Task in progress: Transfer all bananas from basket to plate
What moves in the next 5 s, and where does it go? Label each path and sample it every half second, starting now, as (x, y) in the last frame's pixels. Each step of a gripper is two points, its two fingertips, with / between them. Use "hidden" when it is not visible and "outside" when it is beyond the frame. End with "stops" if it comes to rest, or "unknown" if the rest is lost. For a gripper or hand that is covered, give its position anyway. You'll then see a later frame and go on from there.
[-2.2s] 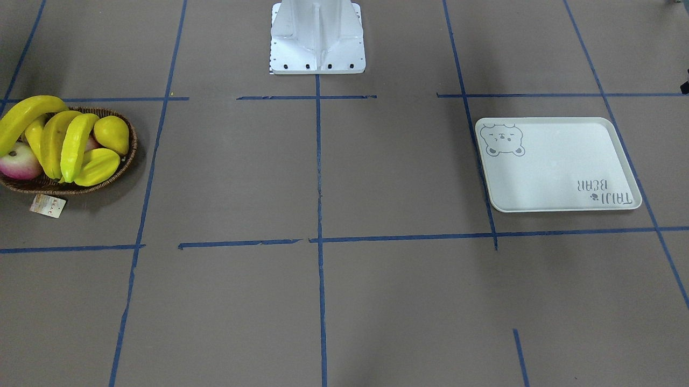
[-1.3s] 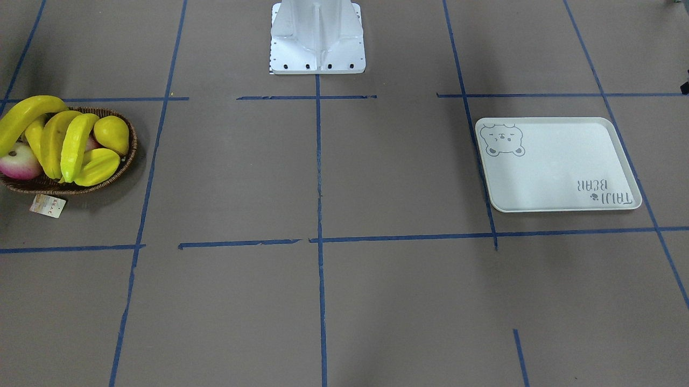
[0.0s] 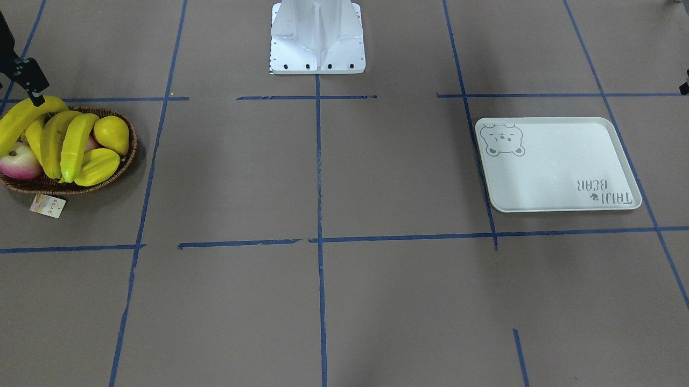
yellow banana: (18, 117) (18, 117) (19, 117) (19, 117) (21, 119) (28, 118) (38, 112) (48, 107) (106, 119) (165, 132) (227, 137)
robot's left gripper: outside/(681, 92) outside/(682, 92) outside/(682, 92) outside/(682, 92) outside/(682, 92) outside/(682, 92) outside/(682, 92) outside/(686, 100) outside/(687, 116) (669, 144)/(631, 130) (561, 146)/(529, 134)
robot's right gripper: (38, 105)/outside (52, 112)/(16, 97) (56, 116)/(20, 100) (60, 115)/(28, 101) (53, 115)/(37, 108) (54, 113)/(39, 107) (61, 96)/(44, 92) (80, 88)/(64, 88) (153, 101)/(139, 105) (207, 113)/(193, 119) (257, 114)/(242, 120)

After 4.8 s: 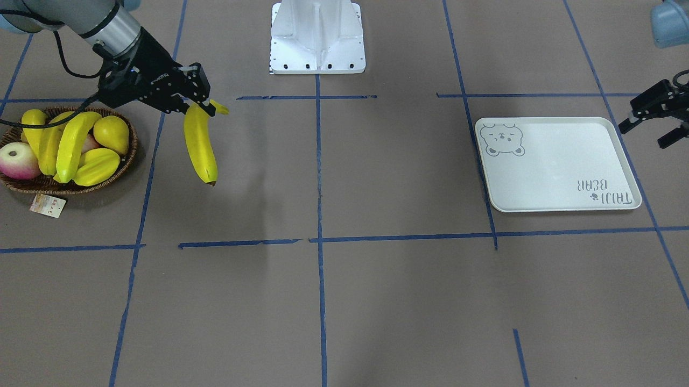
yellow banana: (198, 139) (264, 134) (299, 131) (313, 130) (326, 128) (329, 127) (331, 127) (337, 130) (344, 134) (403, 147) (471, 163)
robot's left gripper: (613, 149)/(579, 136) (492, 140)/(460, 128) (406, 134)/(371, 123) (359, 131)/(323, 121) (344, 139)/(310, 131) (335, 140)/(312, 135) (332, 139)/(314, 135) (331, 138)/(318, 136) (342, 143)/(330, 141) (399, 170)/(388, 170) (483, 188)/(473, 189)
robot's right gripper: (235, 116)/(221, 122) (283, 110)/(269, 116) (323, 108)/(308, 114) (334, 106)/(320, 113) (339, 102)/(325, 109) (340, 101)/(326, 108) (341, 100)/(327, 107) (346, 96)/(322, 108) (347, 89)/(312, 107) (320, 92)/(286, 108) (267, 100)/(227, 109)

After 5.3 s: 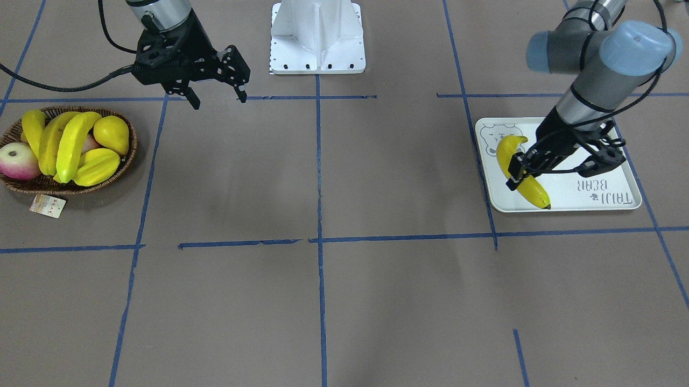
yellow banana: (518, 173) (564, 161) (608, 150) (614, 167) (617, 178) stops
robot's left gripper: (543, 182)/(533, 185) (604, 166)/(594, 170) (616, 160)/(608, 165) (615, 178)/(608, 184) (628, 187)/(620, 193) (655, 177)/(632, 189) (657, 170)/(632, 179) stops
robot's right gripper: (225, 102)/(180, 108) (149, 113)/(100, 121) (97, 120)/(46, 130) (92, 121)/(40, 131) (91, 121)/(40, 131) (84, 119)/(33, 130) (65, 118)/(15, 126) (83, 120)/(37, 123) (99, 121)/(61, 120) (99, 121)/(66, 118) (97, 124)/(69, 121)

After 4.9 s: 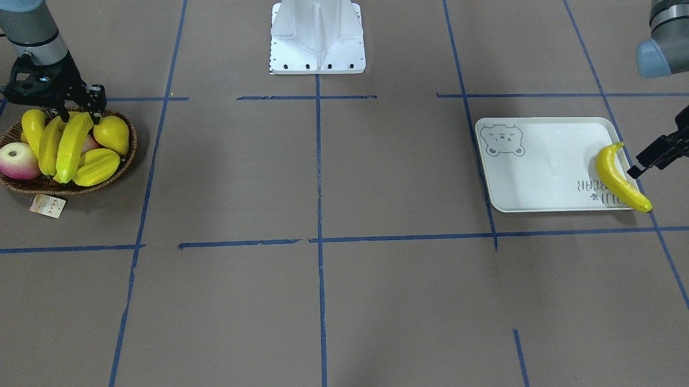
greenish-yellow banana: (71, 142) (74, 142) (77, 141) (84, 141) (109, 139) (134, 137) (177, 133) (229, 128) (277, 124) (294, 120) (305, 116)
robot's left gripper: (656, 168)/(631, 176) (656, 168)/(631, 176) (656, 168)/(631, 176) (655, 168)/(630, 176) (651, 168)/(626, 175) (628, 167)/(602, 168) (558, 171)/(533, 165) (448, 149)/(421, 140) (379, 136)/(348, 124) (333, 128)/(300, 115) (322, 132)/(291, 121)
robot's right gripper: (97, 123)/(68, 121) (98, 128)/(72, 126) (95, 130)/(77, 128) (97, 122)/(80, 122) (116, 111)/(99, 112) (148, 116)/(132, 118) (183, 118)/(171, 122) (247, 110)/(236, 116) (291, 106)/(279, 112) (309, 100)/(298, 107) (315, 96)/(304, 104)

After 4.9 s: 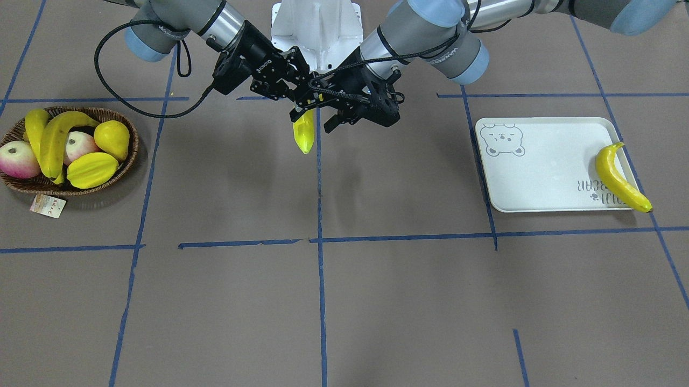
greenish-yellow banana: (305, 116) (309, 113) (311, 112) (320, 116) (365, 136) (409, 157) (491, 137) (532, 143) (562, 157) (584, 168) (587, 173)
robot's left gripper: (323, 131)/(292, 120) (314, 132)/(291, 125) (308, 131)/(293, 126) (313, 133)/(301, 129) (352, 159)/(339, 158) (417, 172)/(404, 173) (497, 148)/(485, 154) (563, 150)/(550, 156) (588, 169)/(579, 176) (602, 183)/(596, 192) (612, 189)/(607, 197)
robot's right gripper: (314, 97)/(302, 105) (319, 93)/(308, 101) (320, 93)/(309, 101) (321, 92)/(302, 104) (311, 78)/(279, 94) (269, 95)/(232, 101) (221, 111)/(178, 115) (168, 118)/(121, 124) (154, 120)/(105, 127) stops

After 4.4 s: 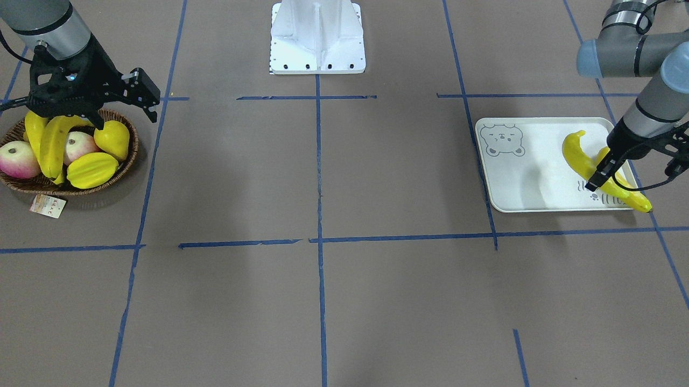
greenish-yellow banana: (584, 167) (586, 172) (589, 177) stops
robot's left gripper: (597, 181)/(590, 189) (611, 188)/(606, 196) (615, 188)/(608, 199) (628, 175)/(618, 196) (586, 155)/(570, 169) (543, 140)/(522, 148) (536, 136)/(513, 144) stops
robot's right gripper: (153, 119)/(105, 126) (153, 118)/(105, 125) (153, 116)/(105, 123) (149, 116)/(100, 123) (118, 109)/(69, 115) (76, 103)/(31, 108) (70, 109)/(30, 110) (75, 113)/(37, 110) (84, 121)/(47, 116) (91, 127)/(62, 124) (89, 131)/(74, 129)

